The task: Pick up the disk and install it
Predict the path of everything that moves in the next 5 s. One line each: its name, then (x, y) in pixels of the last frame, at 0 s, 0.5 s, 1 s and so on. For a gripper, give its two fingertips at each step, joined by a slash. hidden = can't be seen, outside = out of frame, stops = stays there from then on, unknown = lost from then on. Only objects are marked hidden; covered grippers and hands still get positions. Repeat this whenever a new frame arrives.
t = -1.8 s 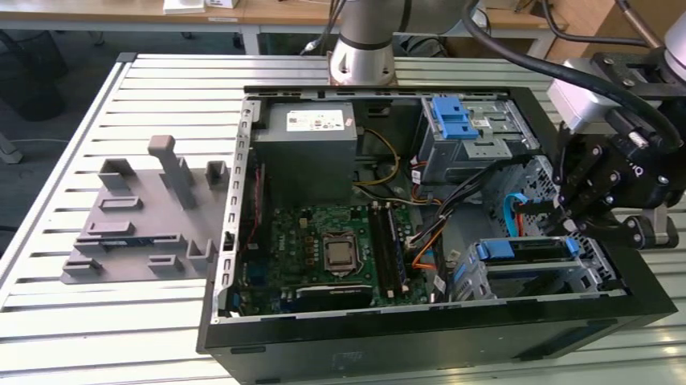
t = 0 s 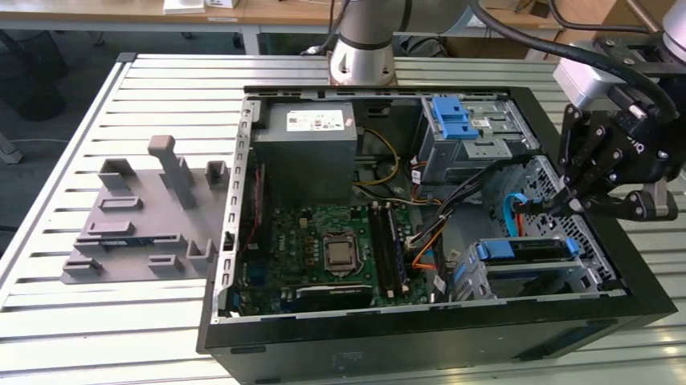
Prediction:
gripper: (560, 208)/(560, 209) (557, 201)/(558, 201) (558, 201)/(558, 201) (557, 199)/(557, 200) (554, 197)/(557, 202) (553, 198)/(557, 205) (551, 195)/(557, 207) stops

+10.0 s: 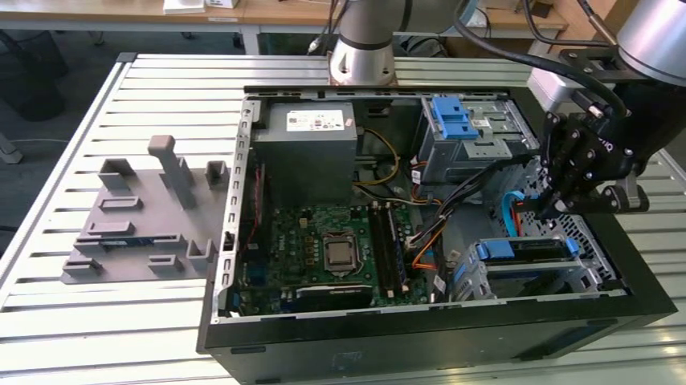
gripper: (547, 209)/(549, 213) (547, 211)/(550, 215) (550, 218)/(553, 223) (551, 224)/(554, 229) (549, 226)/(552, 232) (548, 231)/(551, 236) stops

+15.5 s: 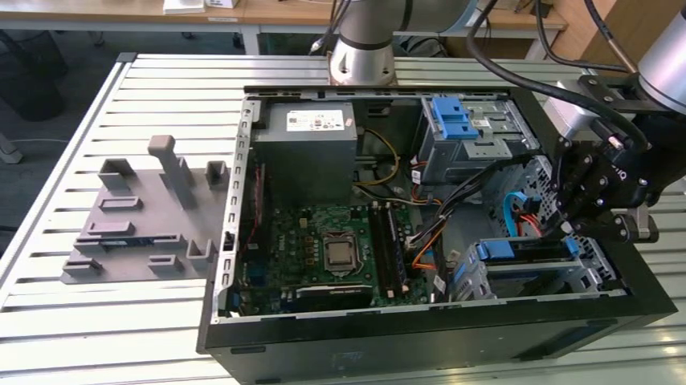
gripper: (555, 233)/(555, 233) (555, 233)/(555, 233) (556, 232)/(556, 233) (556, 229)/(556, 229) (542, 229)/(543, 229) (547, 221)/(547, 222) (540, 220)/(540, 220) (543, 214)/(543, 215) (545, 210)/(545, 210) (542, 205)/(543, 206) (540, 203)/(541, 203)

